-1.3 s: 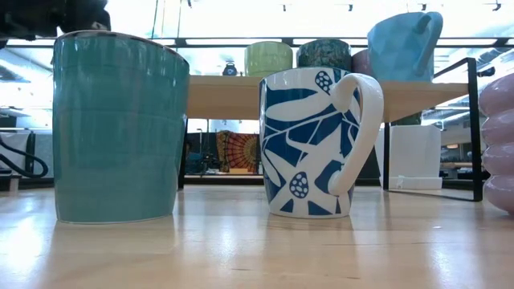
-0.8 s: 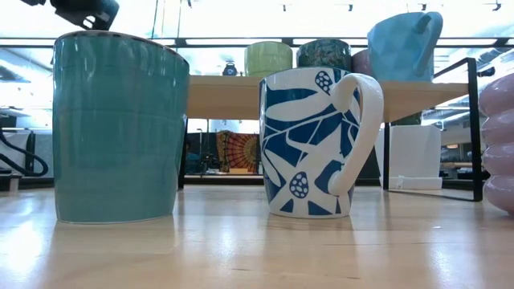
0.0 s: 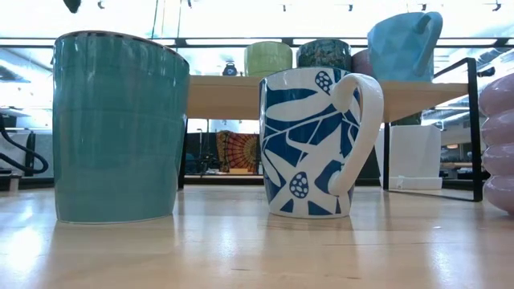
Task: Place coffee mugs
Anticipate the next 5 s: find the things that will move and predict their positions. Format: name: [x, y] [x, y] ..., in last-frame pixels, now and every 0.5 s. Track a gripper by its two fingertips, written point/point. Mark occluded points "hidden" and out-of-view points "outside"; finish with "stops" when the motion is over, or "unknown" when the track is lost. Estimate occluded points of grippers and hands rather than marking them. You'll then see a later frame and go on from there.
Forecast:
glossy teal mug: [119, 127] [105, 122] [91, 118] [85, 102] [111, 42] [150, 19] [196, 20] [214, 30] [211, 46] [209, 55] [211, 54]
robot's left gripper: [83, 23]/[37, 9] [85, 76]/[39, 76] [83, 128]/[38, 132] [11, 122]/outside [28, 57]/[20, 59] outside outside [194, 27]/[191, 26] [186, 59]/[183, 58] [188, 64]/[186, 64] [192, 67]/[190, 66]

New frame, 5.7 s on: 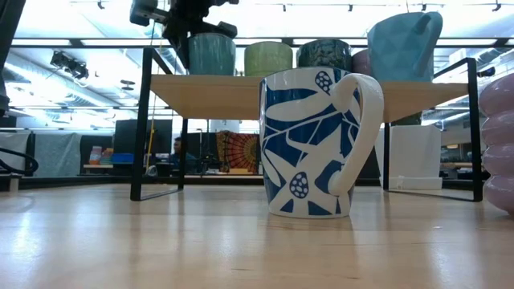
blue and white patterned mug: [317, 141] [317, 141] [317, 141] [317, 141] [317, 141] [317, 141] [317, 141] [317, 141] [317, 141] [317, 141] [310, 134]
robot's left gripper: [192, 73]/[189, 73] [198, 76]/[189, 74] [203, 64]/[187, 62] [213, 23]/[200, 24] outside [159, 13]/[147, 5] [155, 60]/[143, 59] [129, 64]/[118, 59] [120, 74]/[104, 68] [105, 90]/[88, 83] [105, 90]/[89, 83]
robot's right gripper: outside outside outside outside outside outside outside outside/[337, 7] [361, 27]/[389, 49] [343, 48]/[374, 64] [325, 101]/[356, 113]

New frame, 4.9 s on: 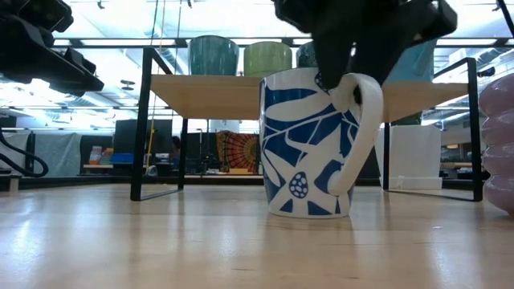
blue and white patterned mug: [317, 141] [282, 103] [246, 66] [230, 31] [279, 19] [271, 33] [271, 41] stops
robot's left gripper: [105, 90]/[89, 82] [105, 91]/[88, 84] [105, 94]/[88, 88] [103, 98]/[87, 93] [104, 98]/[87, 92] [102, 99]/[85, 92] [100, 99]/[82, 91] [94, 61]/[75, 50] [148, 19]/[139, 6] [201, 39]/[201, 32] [221, 53]/[225, 48]
robot's right gripper: [332, 93]/[362, 106] [319, 127]/[342, 134] [297, 94]/[311, 102] outside outside [289, 22]/[297, 26] [285, 26]/[297, 33] [279, 4]/[302, 20] outside outside/[312, 8] [307, 9]/[316, 15]

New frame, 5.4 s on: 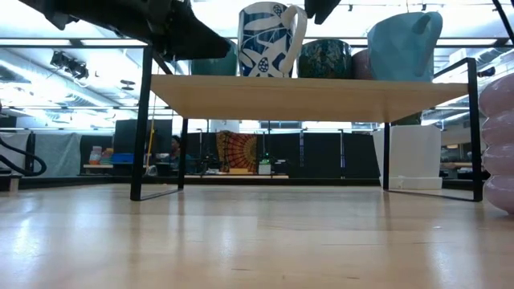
blue and white patterned mug: [270, 42] [270, 42] [267, 38] [268, 39] [268, 39] [268, 39] [269, 39] [276, 42] [290, 44] [302, 45] [304, 44]
robot's left gripper: [227, 59]/[230, 54] [233, 56]/[237, 50] [237, 48]/[239, 41] [230, 43]/[233, 37] [197, 44]/[194, 35] [181, 45]/[176, 36] stops
robot's right gripper: [310, 20]/[319, 25] [309, 13]/[319, 20] outside/[289, 5] outside outside outside [256, 3]/[263, 18] [266, 25]/[272, 37] [286, 33]/[292, 42] [299, 34]/[306, 43] [300, 31]/[307, 40]

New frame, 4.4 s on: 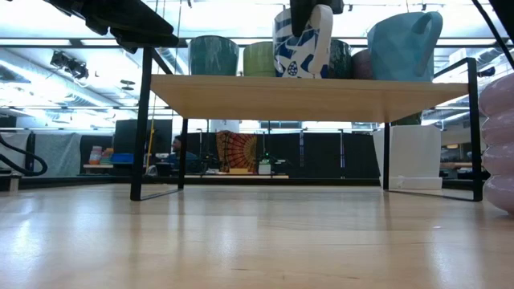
robot's left gripper: [181, 48]/[176, 39] [180, 48]/[175, 39] [179, 48]/[173, 38] [178, 50]/[172, 41] [177, 51]/[171, 42] [176, 55]/[169, 47] [174, 55]/[167, 46] [174, 55]/[167, 46] [174, 55]/[167, 46] [206, 17]/[202, 6] [247, 48]/[249, 38]
robot's right gripper: [298, 36]/[305, 44] [299, 33]/[307, 42] [299, 30]/[307, 40] [300, 28]/[307, 37] [301, 23]/[308, 32] [303, 16]/[309, 25] outside/[317, 3] outside outside outside outside

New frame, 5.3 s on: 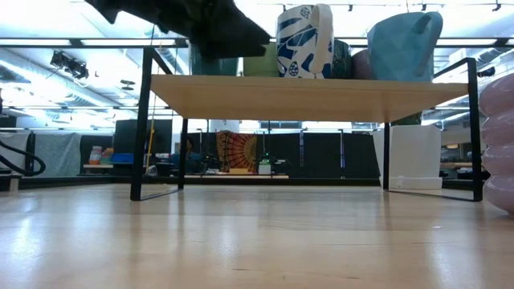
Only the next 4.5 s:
blue and white patterned mug: [305, 44] [311, 44] [321, 44] [328, 44] stops
robot's left gripper: [264, 58]/[268, 48] [281, 74]/[290, 65] [288, 67]/[297, 57] [298, 70]/[309, 61] [287, 56]/[295, 47] [230, 20]/[226, 14] outside outside outside outside
robot's right gripper: outside outside outside outside/[317, 1] outside outside outside outside outside outside

